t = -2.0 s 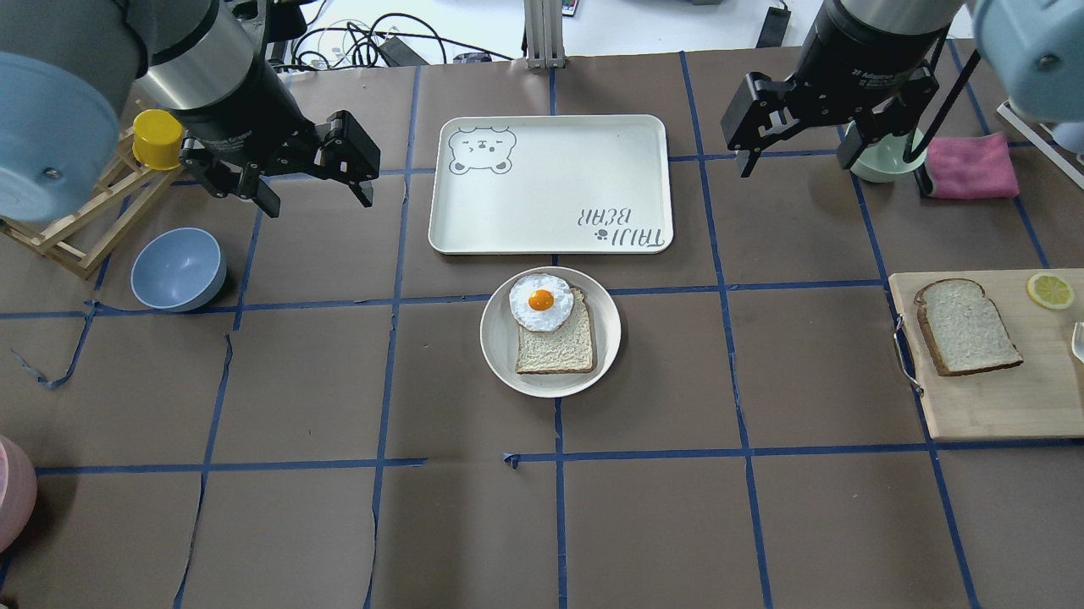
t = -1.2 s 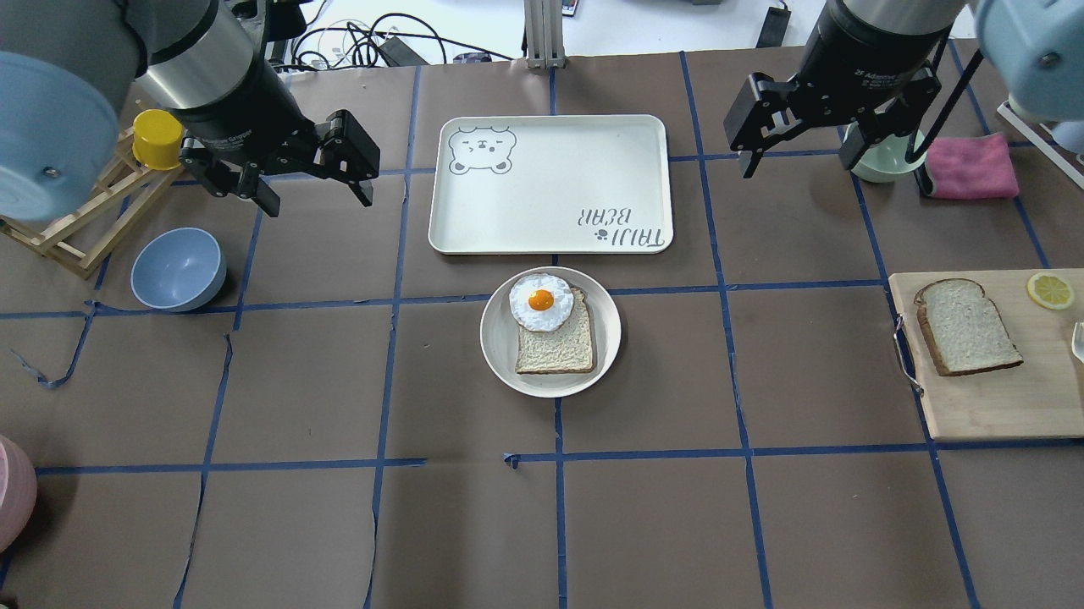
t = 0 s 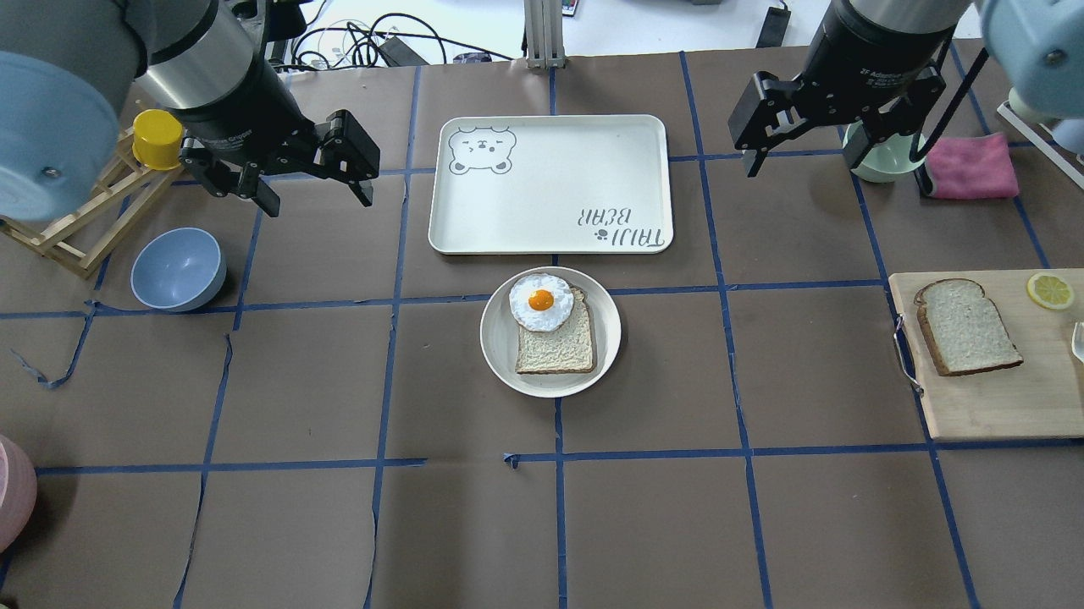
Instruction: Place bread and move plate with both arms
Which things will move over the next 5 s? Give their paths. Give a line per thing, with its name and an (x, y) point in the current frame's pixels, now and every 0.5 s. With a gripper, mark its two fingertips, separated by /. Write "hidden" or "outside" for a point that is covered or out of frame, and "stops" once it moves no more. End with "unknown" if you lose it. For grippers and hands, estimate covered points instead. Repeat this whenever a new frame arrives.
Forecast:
brown-crusted bread slice: (967, 326) (967, 326) (967, 326) (967, 326) (967, 326) (967, 326) (968, 326) (972, 326) (976, 326) (965, 297) (942, 244)
robot's right gripper: (752, 168)/(845, 161) (752, 166)/(845, 159) (778, 157)/(871, 154) (918, 171)/(996, 170) (983, 223)/(1044, 216) (981, 280)/(1032, 277) (968, 310)/(1014, 309) (979, 324)/(999, 324) (1000, 326)/(1009, 326) (1010, 310)/(1019, 310) (988, 245)/(997, 244)

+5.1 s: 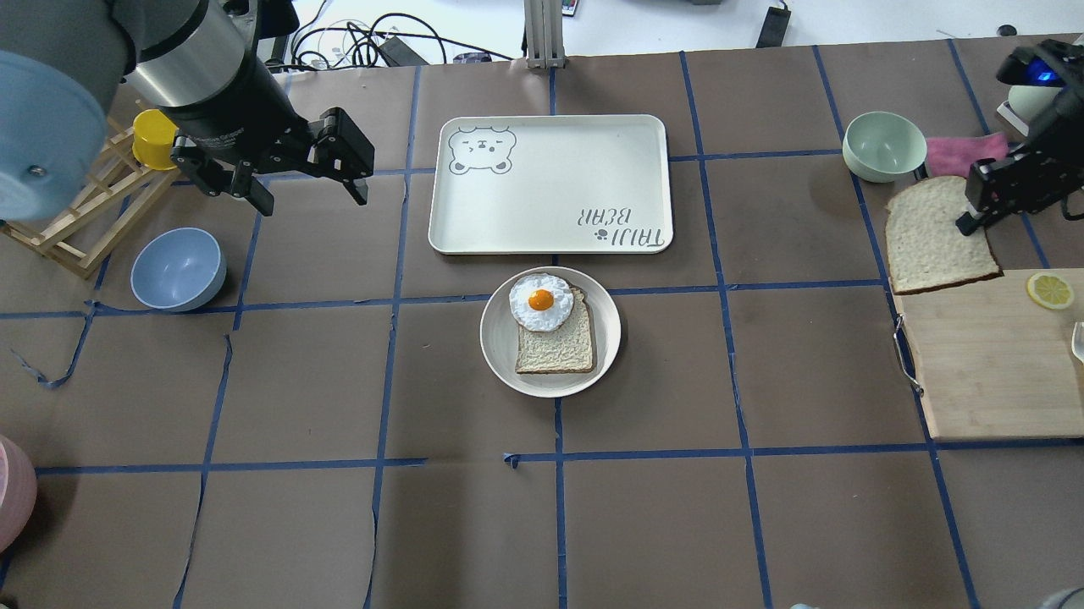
brown-crusted bread slice: (938, 235) (709, 232) (590, 265) (549, 302) (544, 318) (540, 318) (537, 322) stops
robot's left gripper: (277, 210)/(363, 199) (276, 209)/(361, 198) (275, 210)/(360, 199) (274, 210)/(360, 199) (276, 211)/(361, 199) (283, 213)/(366, 201) (343, 252)/(415, 237) (392, 315)/(452, 300) (421, 336)/(475, 320) (440, 346)/(485, 334) (455, 348)/(488, 340)
robot's right gripper: (967, 231)/(976, 231) (738, 216)/(746, 217) (578, 275)/(586, 275) (563, 306)/(570, 305) (559, 312)/(566, 311) (552, 277)/(584, 272) (591, 176)/(658, 165) (701, 121)/(787, 105) (713, 164)/(803, 145) (727, 179)/(816, 159) (740, 178)/(834, 164)

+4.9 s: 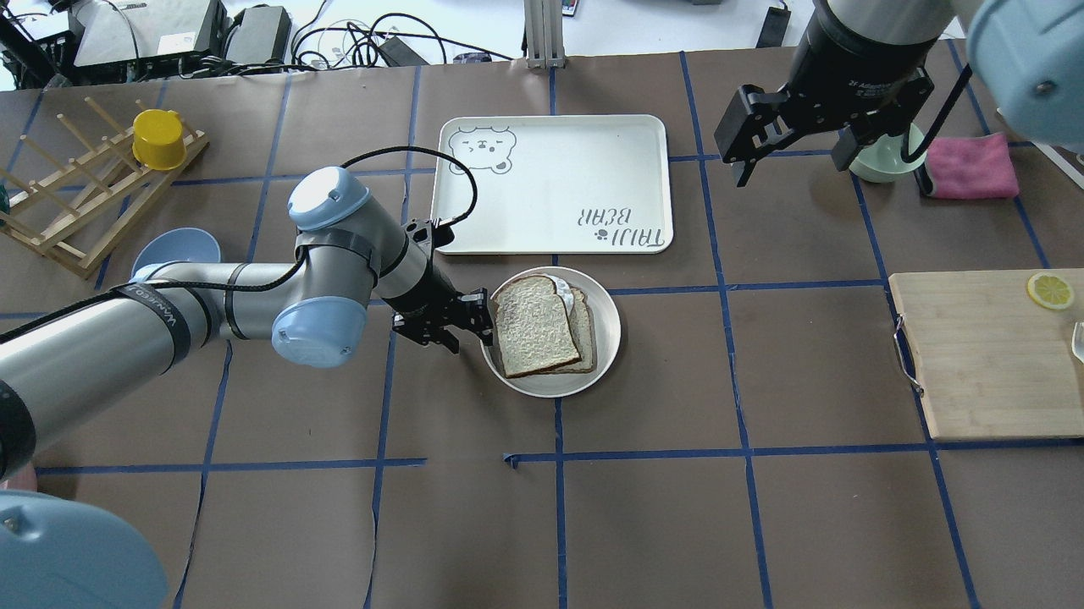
brown-crusted bread slice: (535, 326) (528, 323) (518, 300) (511, 231) (510, 185) (527, 194) stops
round white plate: (550, 332) (543, 329) (534, 305) (529, 235) (528, 188) (542, 196) stops
pale bread slice: (556, 332) (548, 329) (539, 305) (535, 234) (535, 186) (547, 195) stops
fried egg: (540, 301) (535, 299) (527, 275) (521, 206) (520, 163) (532, 173) stops
robot's left gripper: (453, 348)/(489, 339) (471, 342)/(474, 341) (468, 314)/(470, 314) (461, 246)/(463, 245) (466, 206)/(468, 205) (481, 213)/(484, 213) (465, 208)/(495, 196) (429, 214)/(486, 192) (347, 243)/(424, 225) (281, 230)/(368, 219) (272, 207)/(361, 194)

